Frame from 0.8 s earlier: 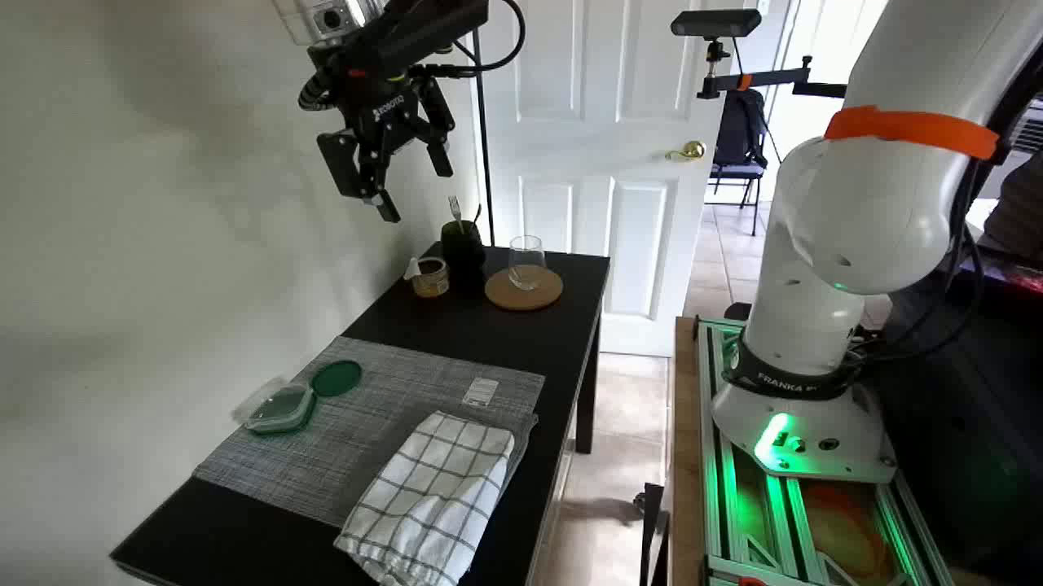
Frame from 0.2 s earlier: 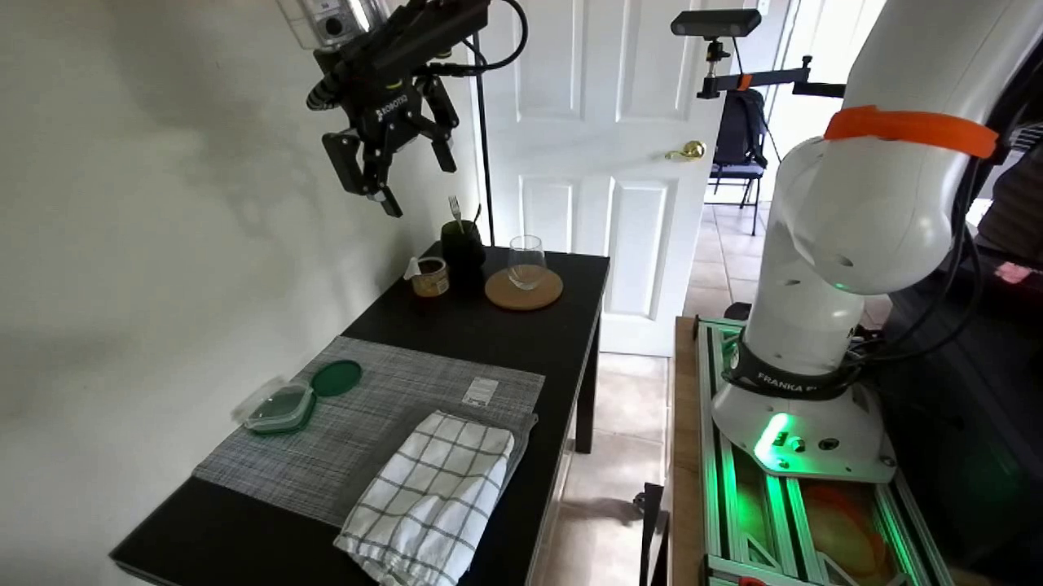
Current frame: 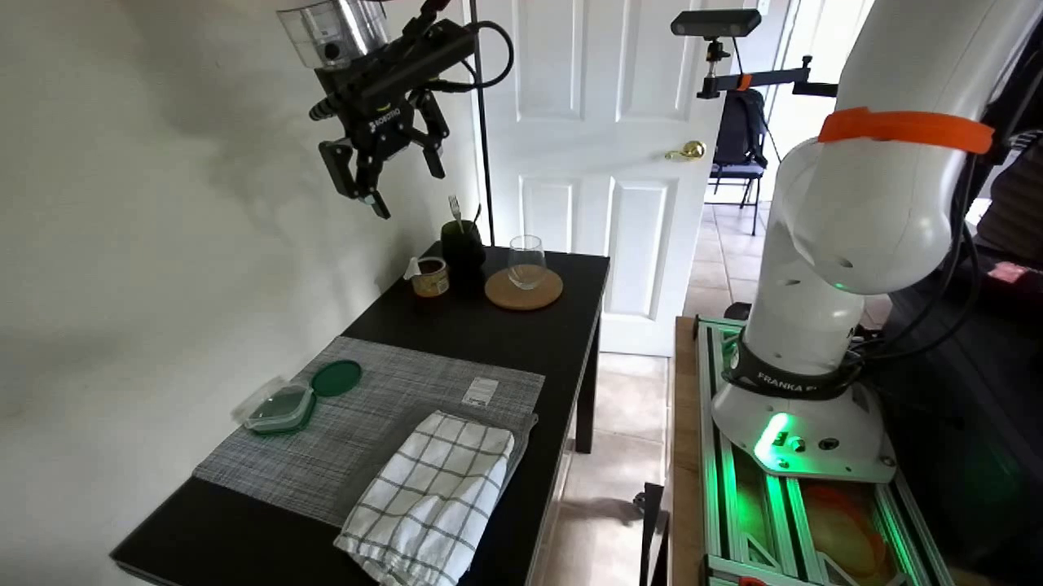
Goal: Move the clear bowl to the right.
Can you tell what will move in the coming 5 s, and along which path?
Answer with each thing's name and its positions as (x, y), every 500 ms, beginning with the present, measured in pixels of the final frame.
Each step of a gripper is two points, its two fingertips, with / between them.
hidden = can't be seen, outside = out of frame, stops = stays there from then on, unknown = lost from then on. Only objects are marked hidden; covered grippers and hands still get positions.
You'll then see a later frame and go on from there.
gripper: (436, 176)/(387, 213) (409, 196)/(360, 224) (359, 208)/(305, 232) (330, 288)/(275, 308) (336, 335)/(283, 357) (335, 332)/(282, 354) (370, 355)/(324, 382) (370, 362)/(319, 383) (342, 365)/(285, 385) stops

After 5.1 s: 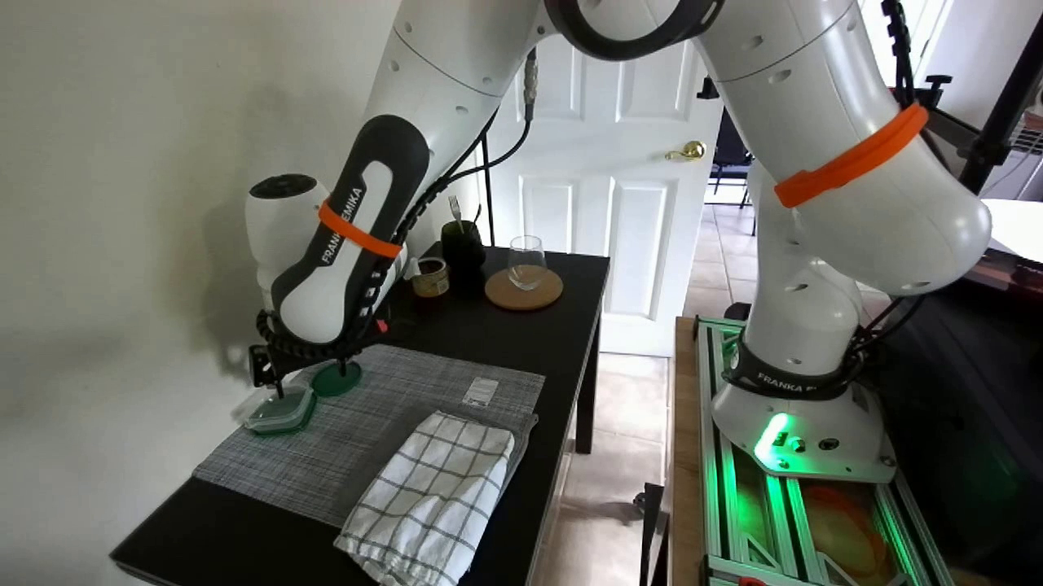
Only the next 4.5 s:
clear plastic bowl: (272, 404) (272, 404) (277, 415) (319, 378) (369, 347) (431, 322) (451, 314) (458, 302) (447, 305) (446, 310)
gripper: (340, 373)/(284, 393) (326, 390)/(289, 403) (311, 397)/(306, 398) (326, 365)/(321, 367) (417, 324)/(413, 326) (460, 311)/(457, 312) (474, 306)/(471, 307) (482, 298)/(479, 299) (470, 302)/(466, 302) (471, 308)/(454, 308)

